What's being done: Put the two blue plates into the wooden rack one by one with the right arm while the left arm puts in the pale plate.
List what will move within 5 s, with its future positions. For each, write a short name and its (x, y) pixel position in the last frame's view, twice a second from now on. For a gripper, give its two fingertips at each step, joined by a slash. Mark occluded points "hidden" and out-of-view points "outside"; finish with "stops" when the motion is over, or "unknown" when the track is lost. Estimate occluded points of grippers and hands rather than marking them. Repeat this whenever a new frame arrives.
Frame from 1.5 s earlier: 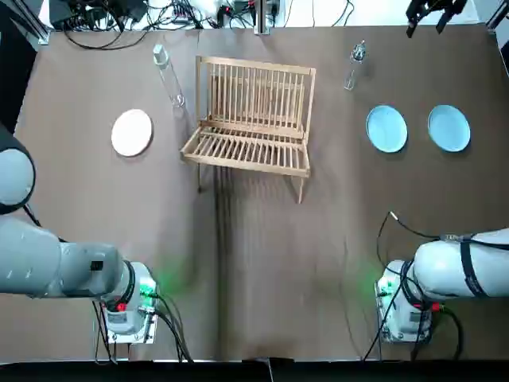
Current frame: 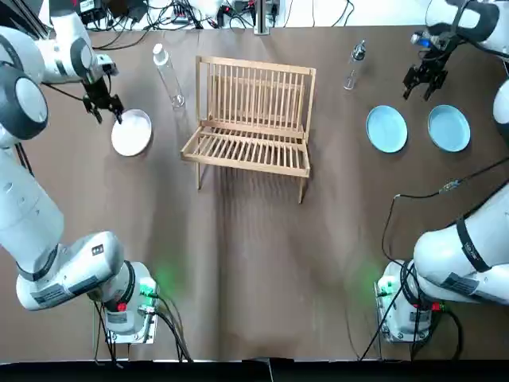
pale pink plate: (132, 132) (131, 132) (130, 131) (130, 128) (128, 120) (130, 118) (156, 118) (194, 134) (210, 131) (215, 136) (219, 138)
blue plate: (387, 129) (387, 129) (387, 129) (387, 131) (387, 136) (391, 136) (394, 126) (373, 121) (321, 131) (295, 136) (282, 143)
left gripper: (100, 123)/(121, 123) (104, 127)/(118, 127) (108, 132)/(115, 131) (110, 130)/(113, 129) (105, 120)/(108, 119) (105, 117)/(107, 116) (129, 121)/(131, 119) (166, 137)/(170, 134) (182, 136)/(185, 134) (181, 127)/(192, 121) (168, 110)/(192, 100)
right gripper: (405, 99)/(425, 99) (404, 112)/(421, 113) (404, 124)/(417, 127) (403, 134)/(412, 136) (403, 137)/(408, 139) (407, 137)/(409, 138) (417, 125)/(419, 126) (401, 114)/(404, 116) (349, 130)/(351, 131) (319, 136)/(321, 138) (304, 141)/(307, 145)

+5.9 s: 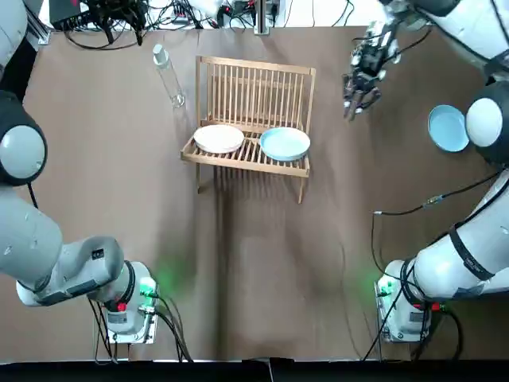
blue plate: (449, 128) (449, 128) (449, 128) (449, 128) (449, 128) (448, 128) (445, 134) (441, 140) (433, 129) (399, 125) (340, 132)
left gripper: (111, 44)/(140, 45) (107, 35)/(136, 37) (101, 30)/(131, 30) outside outside outside outside outside outside outside outside
right gripper: (345, 117)/(351, 121) (416, 103)/(424, 107) (459, 115)/(467, 119) (468, 126)/(477, 129) (467, 127)/(476, 130) (464, 131)/(472, 133) (462, 136)/(467, 138) (459, 141)/(462, 142) (453, 127)/(456, 127) (421, 122)/(424, 124) (371, 128)/(372, 131)

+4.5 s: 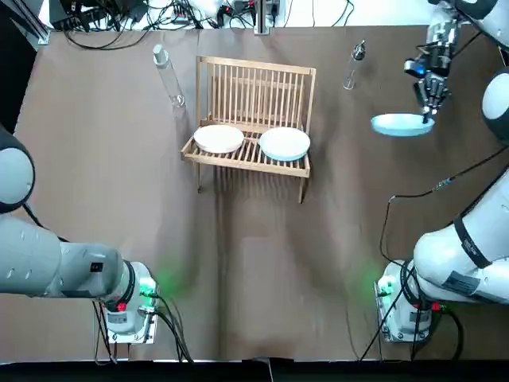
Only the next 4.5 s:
blue plate: (402, 124) (344, 132) (321, 135) (301, 138) (285, 140) stops
right gripper: (425, 122)/(427, 123) (374, 128)/(376, 130) (348, 134)/(350, 137) (324, 141)/(327, 144) (306, 143)/(309, 146) (310, 129)/(315, 133) (338, 103)/(349, 107) (368, 74)/(388, 77) (389, 47)/(415, 49) (402, 29)/(433, 30)

